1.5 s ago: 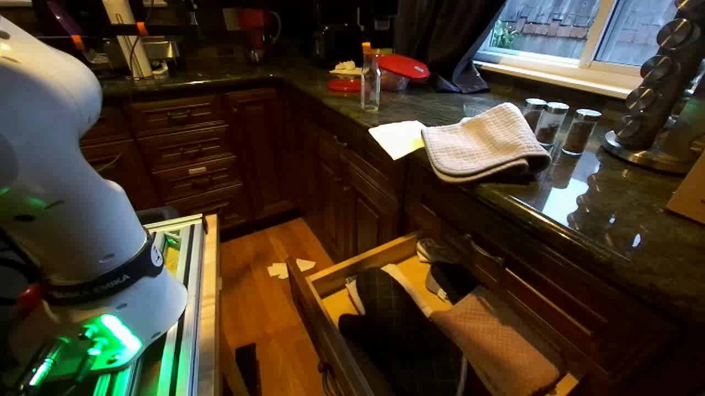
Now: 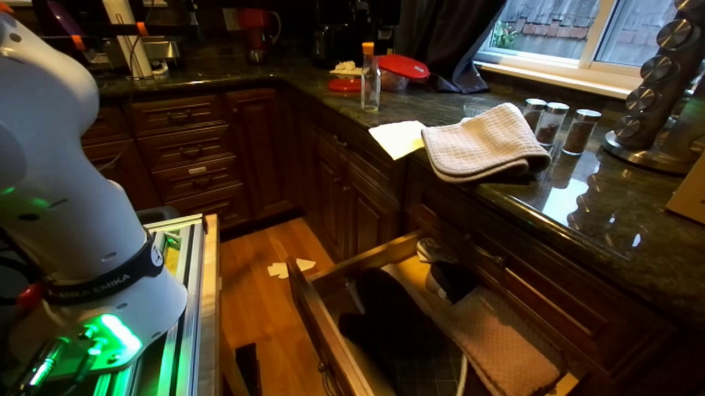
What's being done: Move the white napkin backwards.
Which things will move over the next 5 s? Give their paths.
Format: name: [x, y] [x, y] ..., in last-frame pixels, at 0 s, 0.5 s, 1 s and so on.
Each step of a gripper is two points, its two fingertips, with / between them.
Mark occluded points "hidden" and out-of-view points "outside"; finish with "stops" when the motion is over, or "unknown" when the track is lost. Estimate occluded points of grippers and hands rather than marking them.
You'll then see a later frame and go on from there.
white napkin: [398, 139] [398, 139] [398, 139] [398, 139] [398, 139] [398, 139] [400, 135] [408, 119] [419, 96] [431, 73] [428, 71]
gripper: [381, 55]/[362, 41] [415, 80]/[382, 73] [411, 98]/[375, 94] [413, 97]/[377, 93] [419, 117]/[385, 114] [422, 126]/[388, 124] [420, 132]/[390, 131] [413, 128]/[402, 128] [422, 101]/[421, 102] [437, 62]/[436, 62] [432, 51]/[431, 51]

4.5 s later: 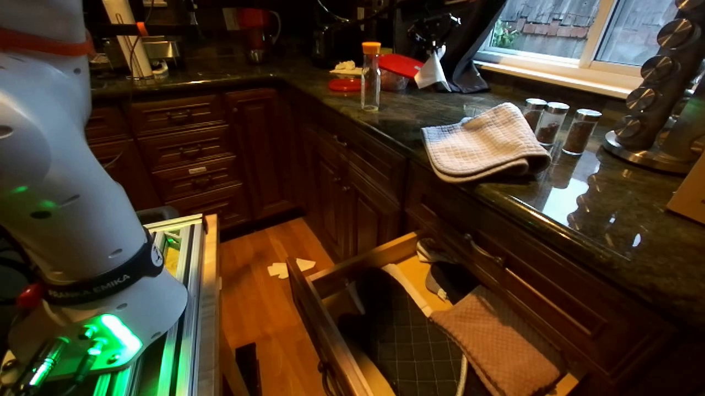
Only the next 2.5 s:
white napkin: [432, 72] [428, 70] [424, 69] [447, 99] [458, 110] [458, 110]
gripper: [437, 61]/[436, 61] [431, 51]/[431, 51] [428, 55]/[426, 56] [435, 51]/[416, 54] [421, 43]/[393, 44] [406, 26]/[383, 25]

